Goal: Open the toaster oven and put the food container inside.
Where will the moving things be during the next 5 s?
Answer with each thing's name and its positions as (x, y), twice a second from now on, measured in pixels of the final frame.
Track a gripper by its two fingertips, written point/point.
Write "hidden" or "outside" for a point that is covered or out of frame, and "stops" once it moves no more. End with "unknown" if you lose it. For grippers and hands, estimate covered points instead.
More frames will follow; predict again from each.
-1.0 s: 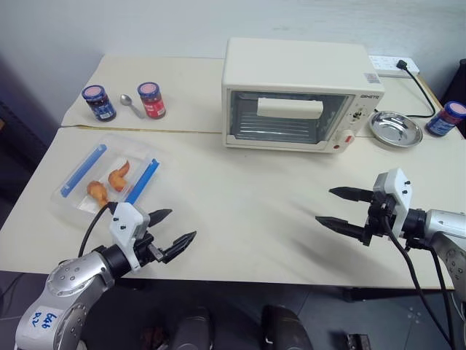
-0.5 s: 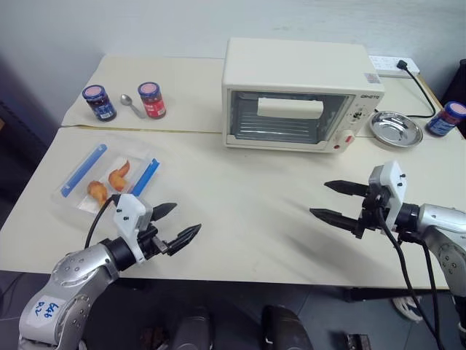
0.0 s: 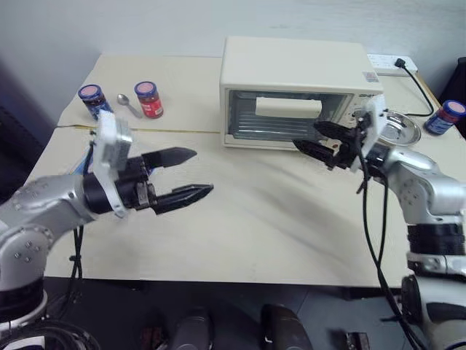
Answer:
glass toaster oven door with white handle: (284, 118) (277, 118) (274, 129) (272, 142) (274, 154) (276, 173) (270, 176) (275, 176) stops
clear food container with blue clips and chicken wings: (106, 179) (95, 184) (92, 185) (91, 186) (97, 184) (108, 178) (104, 180) (109, 177) (111, 175) (118, 164) (126, 154)
left gripper: (197, 153)/(214, 187) (194, 142)/(209, 177) (206, 121)/(213, 138) (224, 112)/(226, 116) (228, 136)/(229, 139) (231, 166)/(233, 169) (222, 168)/(223, 170) (105, 161)/(128, 158) (76, 187)/(87, 193) (87, 176)/(94, 181) (98, 166)/(100, 170)
right gripper: (313, 125)/(292, 141) (300, 113)/(282, 133) (295, 132)/(277, 153) (294, 153)/(276, 174) (305, 164)/(288, 186) (348, 179)/(328, 207) (338, 164)/(321, 197) (303, 158)/(300, 189) (295, 158)/(294, 190) (308, 165)/(303, 195) (320, 173)/(312, 201)

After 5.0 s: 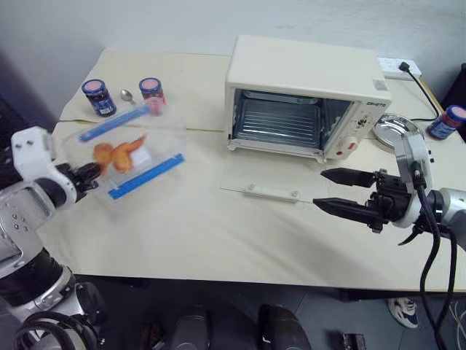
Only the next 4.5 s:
glass toaster oven door with white handle: (275, 176) (275, 176) (275, 176) (275, 176) (275, 176) (275, 176) (269, 176) (269, 176) (269, 171) (279, 129)
clear food container with blue clips and chicken wings: (126, 154) (201, 152) (260, 156) (284, 155) (282, 153) (281, 142) (275, 118) stops
left gripper: (98, 166)/(100, 170) (170, 152)/(172, 156) (230, 145)/(232, 149) (256, 146)/(258, 150) (254, 163)/(255, 166) (253, 166)/(255, 169) (247, 118)/(248, 121) (189, 118)/(197, 137) (193, 120)/(203, 150) (183, 117)/(195, 149)
right gripper: (320, 173)/(312, 201) (331, 180)/(319, 206) (342, 184)/(325, 208) (336, 183)/(321, 203) (311, 182)/(303, 193) (289, 170)/(288, 172) (288, 135)/(285, 138) (317, 209)/(315, 211) (312, 193)/(311, 195) (356, 148)/(345, 156)

